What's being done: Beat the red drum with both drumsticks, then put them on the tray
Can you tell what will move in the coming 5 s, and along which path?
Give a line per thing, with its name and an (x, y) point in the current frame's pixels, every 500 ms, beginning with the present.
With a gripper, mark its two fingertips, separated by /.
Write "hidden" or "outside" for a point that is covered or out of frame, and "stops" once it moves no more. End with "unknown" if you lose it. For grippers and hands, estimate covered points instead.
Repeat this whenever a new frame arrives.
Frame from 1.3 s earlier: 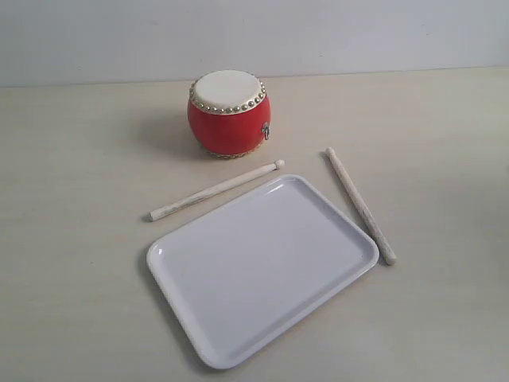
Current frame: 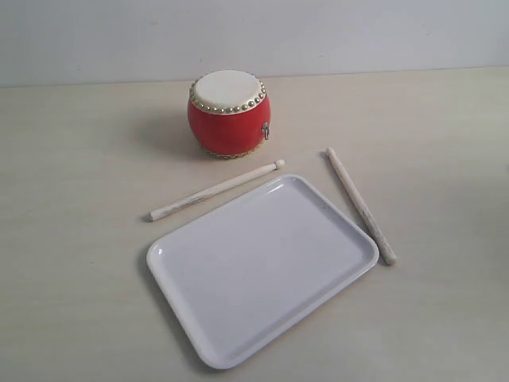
robot's left gripper: outside outside outside outside outside outside (120, 110)/(120, 110) (165, 172)/(165, 173) (176, 172)/(187, 190) (182, 183)/(191, 201) (180, 196)/(188, 214)

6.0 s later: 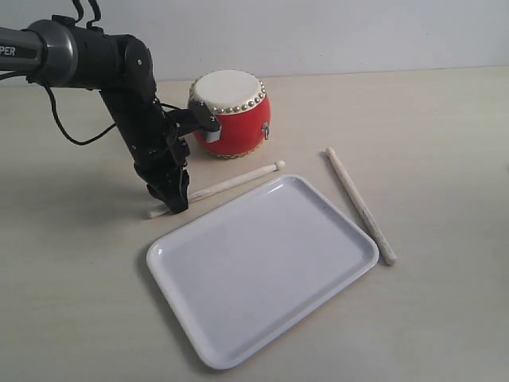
wooden drumstick: (216, 190) (199, 176) (167, 145) (133, 112) (118, 105) (117, 111) stops
robot's left gripper: (179, 200)/(185, 214) (178, 199)/(182, 207) (142, 157)/(149, 163) (106, 163)/(117, 166) (101, 163)/(113, 167) (99, 168)/(111, 170) stops
robot's right gripper: outside outside outside outside outside outside (391, 187)/(391, 187) (360, 206)/(379, 202) (358, 220)/(379, 215) (368, 224)/(389, 218) (368, 226)/(389, 220)

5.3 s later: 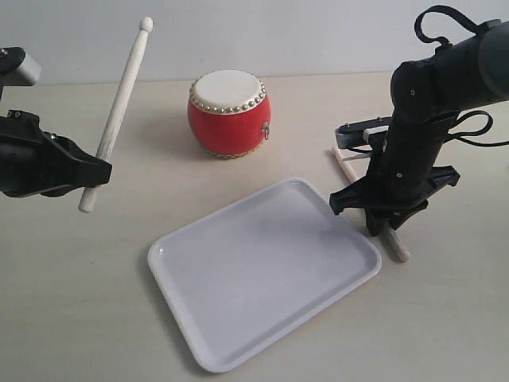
wooden drumstick: (116, 115) (116, 115) (129, 143) (141, 138) (146, 116) (146, 101) (148, 104) (156, 115) (190, 156) (195, 160) (199, 163)
wooden drumstick: (371, 204) (379, 208) (388, 119) (289, 98) (280, 115) (270, 142) (270, 98) (269, 60) (261, 49) (263, 43) (265, 36)
robot's left gripper: (98, 170)/(110, 173) (98, 170)/(110, 173) (101, 178)/(112, 180) (117, 171)/(128, 173) (120, 152)/(132, 155) (121, 139)/(133, 142) (152, 166)/(162, 170) (106, 124)/(118, 126) (162, 188)/(172, 191) (129, 122)/(139, 124) (123, 132)/(134, 132)
robot's right gripper: (371, 231)/(391, 226) (388, 234)/(399, 230) (402, 151)/(415, 146) (303, 127)/(315, 123) (289, 142)/(301, 139) (278, 170)/(290, 168) (275, 81)/(288, 79) (269, 135)/(280, 132) (260, 90)/(273, 88) (265, 132)/(277, 130) (248, 146)/(260, 145)

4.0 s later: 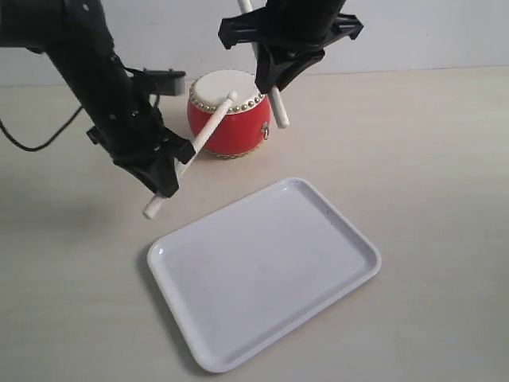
wooden drumstick: (190, 156) (195, 160) (199, 163) (187, 137) (121, 39) (134, 74) (186, 126) (162, 97) (140, 105) (168, 127) (198, 175)
wooden drumstick: (261, 49) (263, 43) (265, 36) (266, 44) (255, 107) (252, 92) (270, 23) (286, 22) (317, 11) (372, 39) (419, 76)
robot's left gripper: (162, 188)/(172, 191) (129, 122)/(139, 124) (123, 132)/(134, 132) (177, 197)/(187, 199) (80, 76)/(91, 76) (139, 131)/(149, 133) (169, 188)/(179, 191) (136, 161)/(147, 164) (121, 161)/(132, 165) (146, 188)/(156, 195) (152, 226)/(159, 236)
robot's right gripper: (260, 90)/(273, 88) (265, 132)/(277, 130) (248, 146)/(260, 145) (267, 75)/(280, 73) (249, 175)/(261, 174) (254, 102)/(267, 101) (266, 63)/(280, 62) (275, 35)/(289, 34) (320, 37)/(335, 35) (352, 80)/(366, 75) (433, 154)/(447, 145)

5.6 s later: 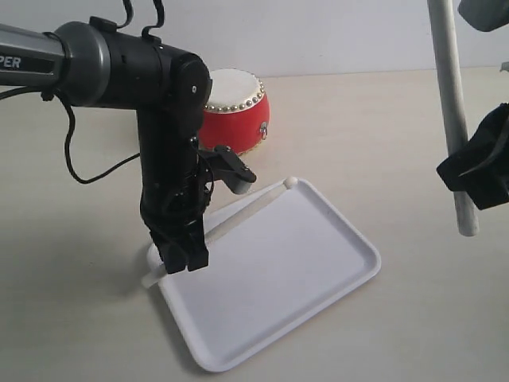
wooden drumstick: (219, 232) (235, 213) (231, 226) (234, 235) stops
wooden drumstick: (450, 90) (449, 86) (449, 86) (449, 86) (439, 86) (422, 72) (363, 78) (269, 124) (257, 220) (285, 280) (279, 282)
robot's left gripper: (174, 260)/(179, 270) (191, 242)/(197, 252) (190, 252)/(196, 262) (189, 251)/(197, 266) (184, 239)/(191, 254) (158, 173)/(158, 174) outside outside outside stops
robot's right gripper: (446, 179)/(459, 169) (443, 173)/(456, 163) (442, 173)/(456, 163) (442, 173)/(456, 163) (424, 170)/(438, 162) (410, 150)/(425, 143) (339, 157)/(354, 156) (215, 175)/(231, 182) (175, 266)/(188, 277) (231, 291)/(240, 305) (236, 297)/(244, 311)

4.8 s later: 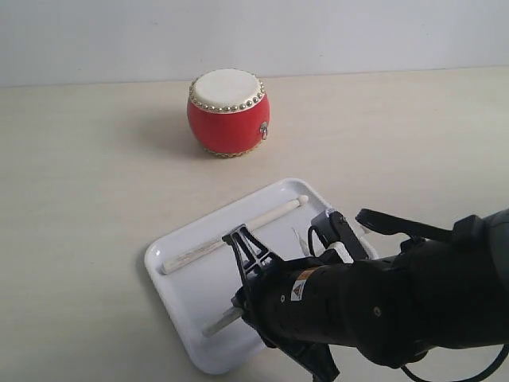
wooden drumstick: (286, 279) (269, 286) (254, 243) stops
robot's right gripper: (237, 302)/(245, 315) (232, 287)/(247, 312) (218, 270)/(234, 291) (230, 202)/(230, 202) (383, 193)/(383, 192) (380, 155)/(380, 155) (380, 155)/(380, 155) (376, 153)/(376, 152) stops

